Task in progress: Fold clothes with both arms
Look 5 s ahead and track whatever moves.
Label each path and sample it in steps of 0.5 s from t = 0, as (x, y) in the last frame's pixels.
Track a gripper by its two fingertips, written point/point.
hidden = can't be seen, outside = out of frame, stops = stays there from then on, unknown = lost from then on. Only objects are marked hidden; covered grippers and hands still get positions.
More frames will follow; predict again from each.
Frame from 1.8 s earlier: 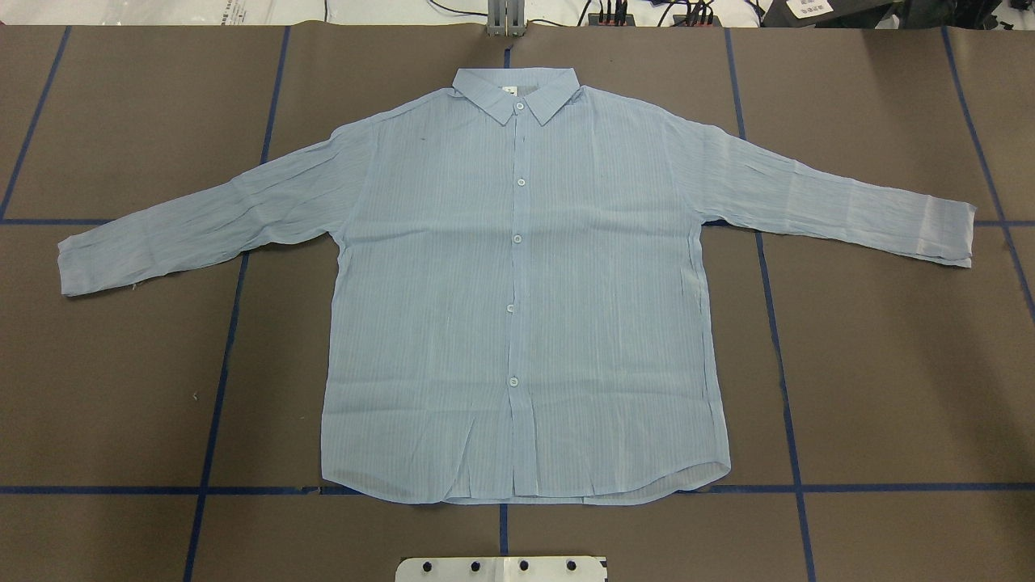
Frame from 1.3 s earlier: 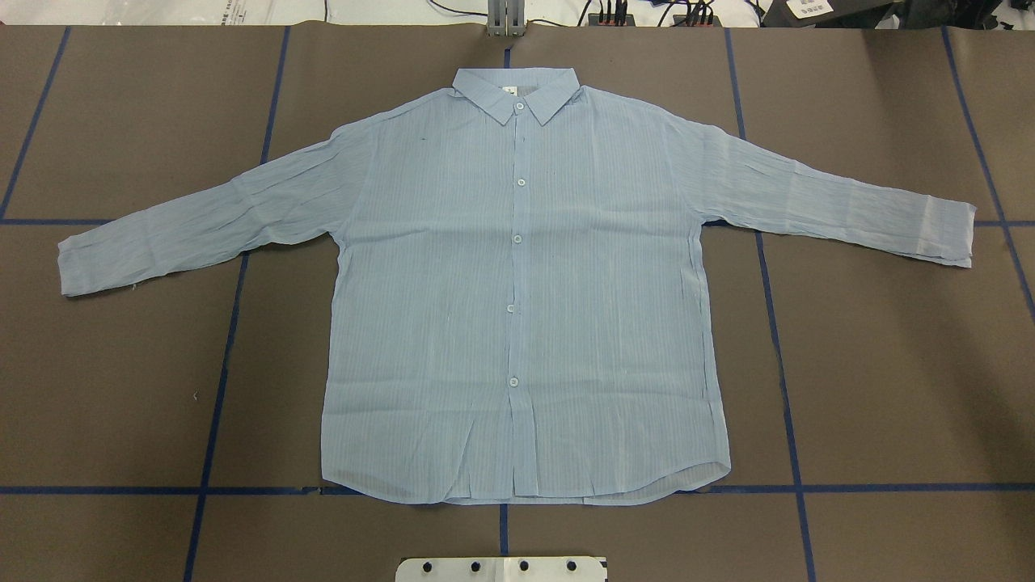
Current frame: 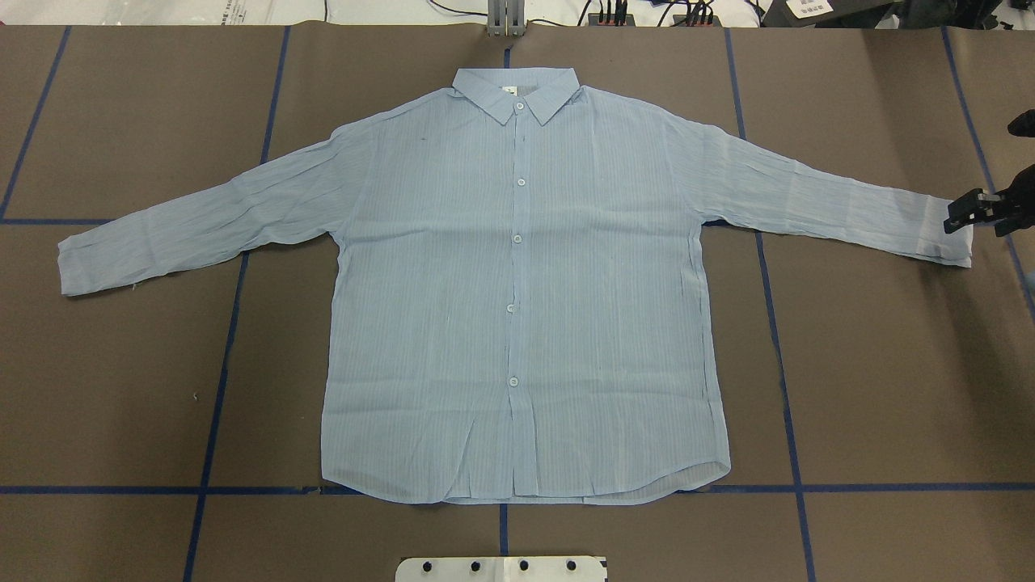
light blue button-up shirt: (521, 285) (521, 285) (521, 285) (521, 285) (519, 284) (517, 283) (511, 283) (504, 284) (498, 288) stops
robot's right gripper: (946, 228)/(995, 231) (946, 237)/(989, 239) (947, 243)/(986, 246) (948, 247)/(978, 248) (957, 243)/(958, 243) (923, 195)/(924, 195) (837, 128)/(838, 128) (684, 116)/(684, 116) (550, 132)/(550, 132) (471, 175)/(471, 175) (434, 203)/(444, 200)

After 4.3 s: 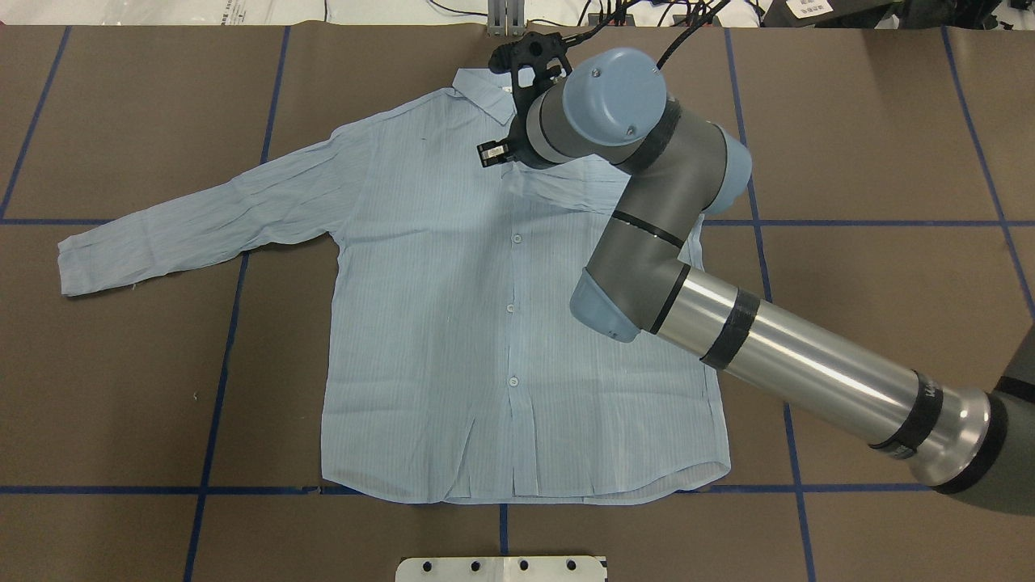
robot's left gripper: outside outside outside outside outside outside outside outside/(18, 212) outside/(37, 214) outside/(42, 217) (22, 226)/(72, 224)
robot's right gripper: (504, 155)/(504, 154) (454, 194)/(454, 194) (401, 207)/(439, 197) (419, 196)/(479, 188) (523, 142)/(584, 139) (681, 124)/(742, 112) (827, 143)/(891, 126) (982, 176)/outside outside outside outside

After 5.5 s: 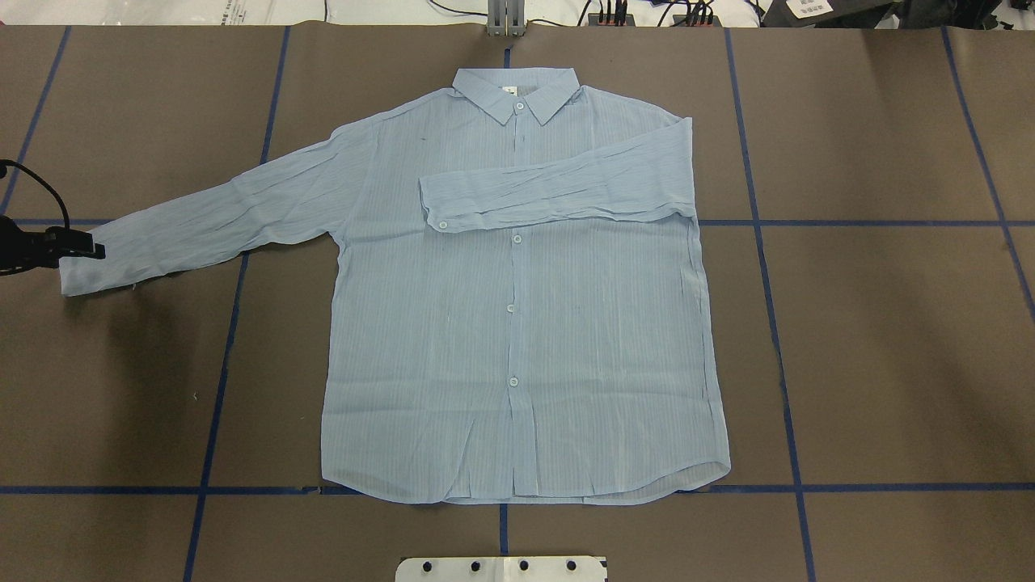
light blue button-up shirt: (492, 291) (492, 291) (492, 291) (492, 291) (497, 291) (508, 292) (518, 293) (524, 295) stops
robot's left gripper: (59, 261)/(103, 253) (62, 279)/(105, 272) (65, 285)/(103, 279) (82, 284)/(84, 284) (124, 248)/(127, 248) (242, 179)/(244, 178) (394, 142)/(396, 140) (485, 134)/(487, 132) (538, 186)/(540, 185) (564, 248)/(568, 247) (559, 265)/(605, 249)

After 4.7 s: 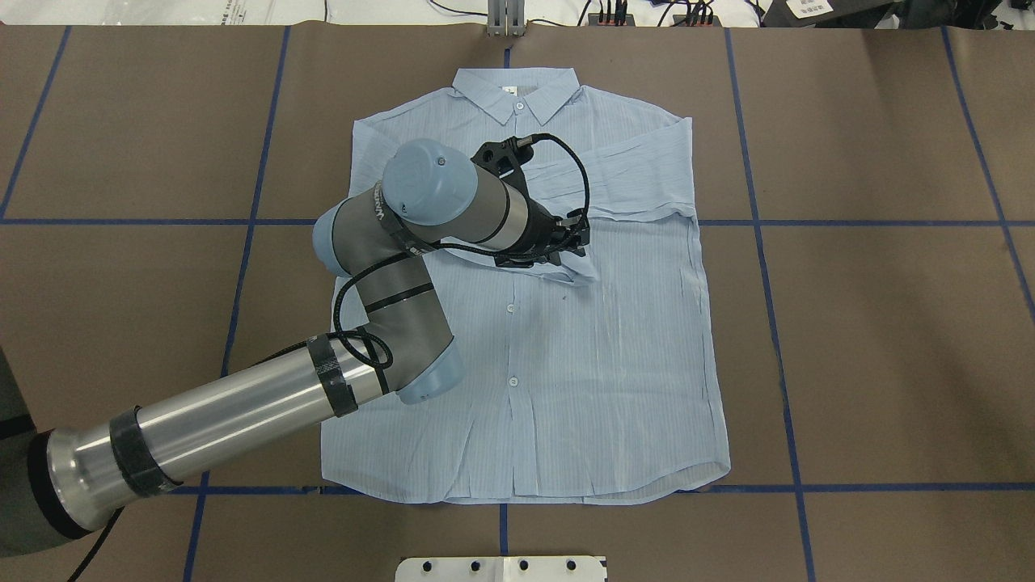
robot's left gripper: (562, 257)/(581, 250) (557, 269)/(612, 250) (509, 289)/(566, 276) (410, 317)/(471, 313) (327, 353)/(388, 352) (309, 414)/(368, 409) (309, 458)/(368, 452) (324, 462)/(356, 457) (322, 464)/(351, 459) (324, 465)/(348, 461) (339, 462)/(339, 462)
robot's right gripper: outside outside (986, 223)/outside (879, 257)/(942, 253) (799, 329)/(866, 328) (751, 393)/(818, 397) (742, 424)/(807, 429) (741, 427)/(806, 432) (741, 429)/(806, 433) (744, 430)/(809, 435) (735, 437)/(799, 445)

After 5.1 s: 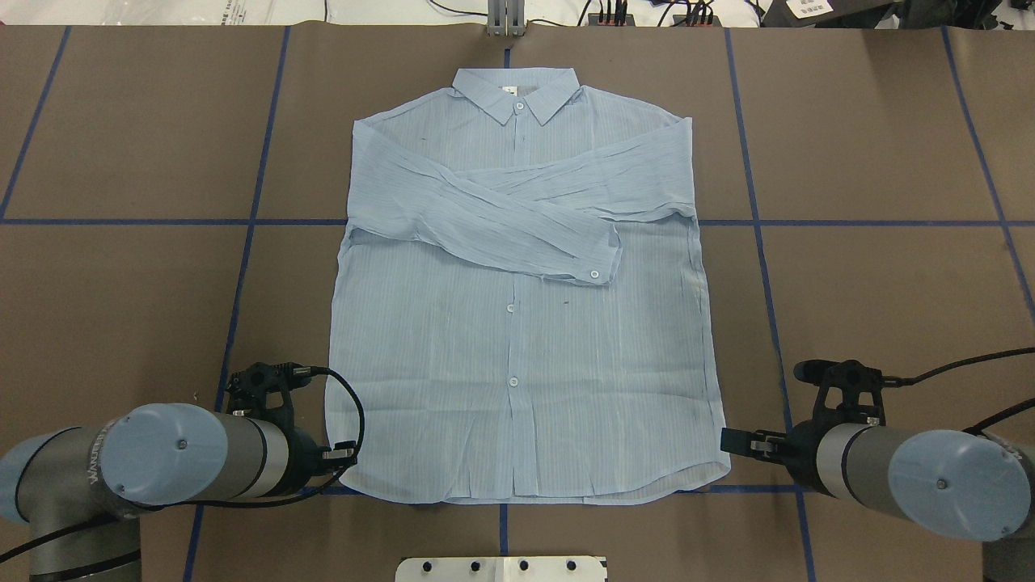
light blue button-up shirt: (526, 297) (526, 297) (526, 297) (526, 297) (527, 300) (533, 339) (542, 388) (538, 344) (535, 300) (535, 276) (535, 276)
robot's left gripper: (340, 461)/(340, 461) (343, 461)/(343, 461) (342, 461)/(342, 461) (342, 462)/(342, 462) (342, 462)/(342, 462) (336, 496)/(336, 496) (299, 553)/(299, 553) (329, 409)/(329, 409) (335, 246)/(335, 246) (361, 210)/(361, 210) (369, 211)/(369, 211)
robot's right gripper: (727, 438)/(789, 447) (694, 438)/(751, 447) (695, 451)/(744, 459) (707, 457)/(725, 460) (722, 461)/(722, 461) (746, 501)/(746, 501) (798, 538)/(799, 538) (767, 397)/(768, 397) (732, 252)/(732, 252) (713, 210)/(714, 210) (702, 203)/(702, 203)

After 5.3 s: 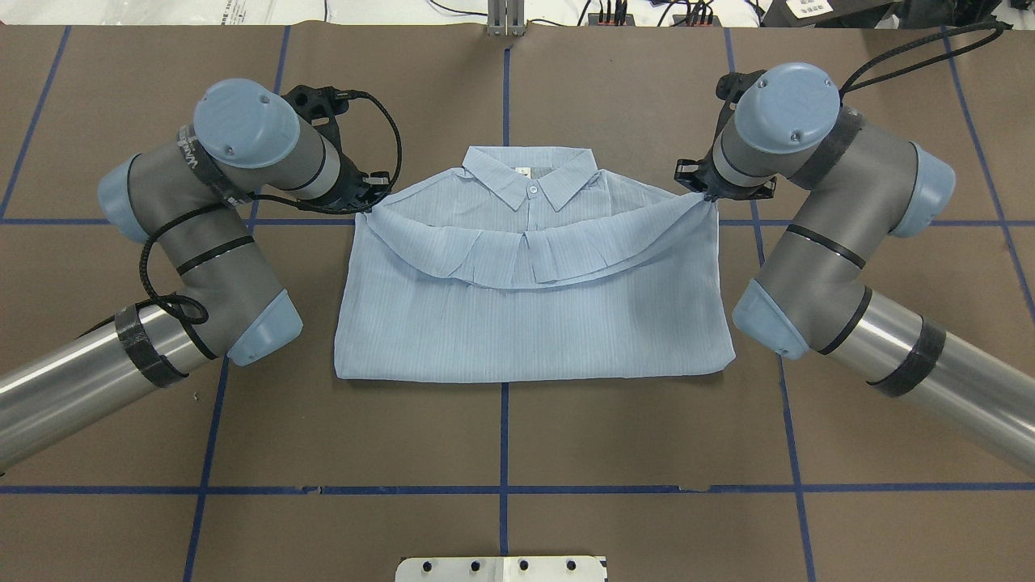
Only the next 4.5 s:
robot's left gripper: (367, 206)/(367, 206) (363, 193)/(363, 193) (360, 196)/(361, 195) (338, 204)/(369, 201) (297, 241)/(355, 243) (289, 275)/(347, 279) (311, 331)/(370, 330) (325, 350)/(378, 348) (329, 362)/(379, 360) (349, 370)/(376, 369)
robot's right gripper: (709, 196)/(709, 196) (719, 186)/(719, 186) (725, 194)/(725, 194) (712, 195)/(741, 199) (688, 195)/(749, 199) (734, 173)/(795, 167) (766, 169)/(826, 160) stops

